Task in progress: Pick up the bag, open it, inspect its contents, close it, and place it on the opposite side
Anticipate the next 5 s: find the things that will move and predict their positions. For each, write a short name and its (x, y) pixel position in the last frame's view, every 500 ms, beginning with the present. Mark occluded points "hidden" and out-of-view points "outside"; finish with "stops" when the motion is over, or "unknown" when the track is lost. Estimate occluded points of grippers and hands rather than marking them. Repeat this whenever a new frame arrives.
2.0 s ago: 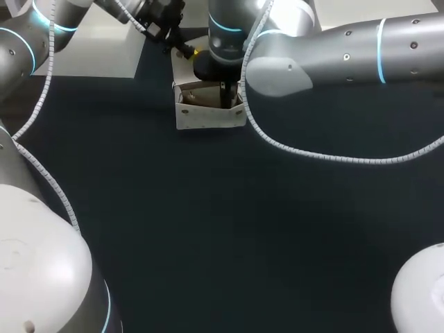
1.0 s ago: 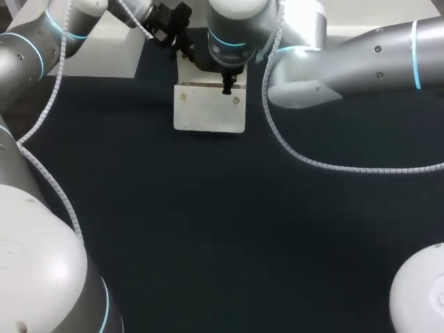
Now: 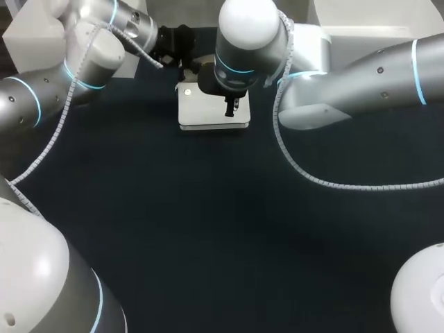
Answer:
white handbag: (213, 95) (214, 99) (210, 96) (209, 103) (208, 108) (207, 108) (207, 108) (207, 109) (207, 110) (207, 111) (207, 114)
robot's left gripper: (205, 67) (205, 72) (204, 70) (204, 80) (204, 84) (204, 84) (204, 85) (203, 90) (198, 81) (197, 86) (195, 100)
robot's right gripper: (230, 96) (227, 104) (226, 110) (225, 115) stops

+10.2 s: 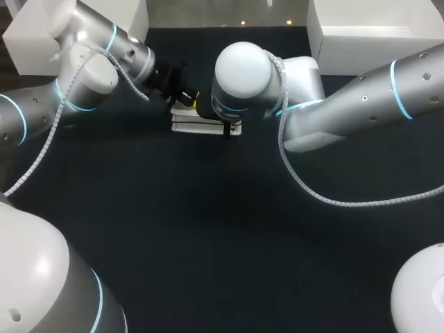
robot's left gripper: (199, 101) (197, 100) (196, 100) (194, 93) (181, 85) (169, 75) (161, 74) (163, 73) (166, 73) (157, 80) (155, 82)
robot's right gripper: (227, 115) (226, 115) (226, 115) (227, 115) (233, 100) (234, 85) (248, 85) (248, 85) (253, 74) (260, 77) (258, 80)

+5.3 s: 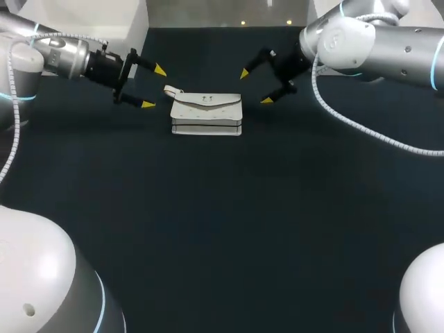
robot's left gripper: (155, 88) (157, 96) (163, 96) (164, 96) (169, 98) (174, 100) stops
robot's right gripper: (256, 89) (250, 91) (246, 94) (246, 95) (239, 98) (235, 100) (234, 102) (237, 103) (237, 103) (232, 106) (232, 106)

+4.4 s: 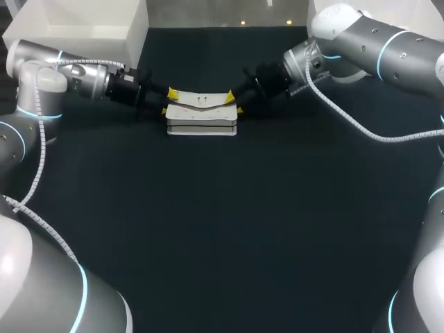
white handbag: (201, 113) (202, 113) (201, 113) (201, 114) (201, 114) (200, 114) (201, 113) (202, 113) (207, 112) (229, 108) (245, 107)
robot's left gripper: (172, 103) (171, 103) (170, 104) (170, 103) (169, 99) (158, 97) (148, 99) (147, 100) (145, 103) (127, 95) (123, 87)
robot's right gripper: (231, 106) (232, 106) (232, 107) (232, 106) (233, 104) (234, 105) (233, 114) (235, 113) (237, 112) (268, 105) (276, 105)

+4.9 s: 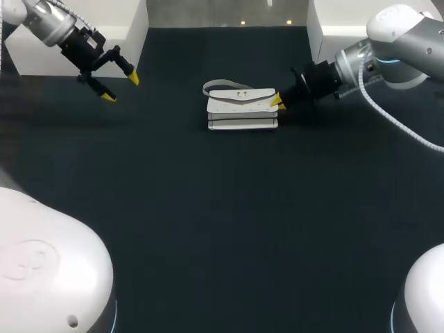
white handbag: (242, 108) (259, 106) (275, 104) (296, 100) (314, 98) (324, 96) (343, 94) (362, 92) (373, 91) (376, 92) (376, 93)
robot's left gripper: (123, 87) (117, 84) (106, 76) (97, 79) (94, 79) (90, 77) (87, 74) (86, 74) stops
robot's right gripper: (276, 105) (282, 105) (305, 101) (333, 96) (346, 96) (362, 95) (386, 91) (400, 89) (411, 86) (414, 87) (417, 72)

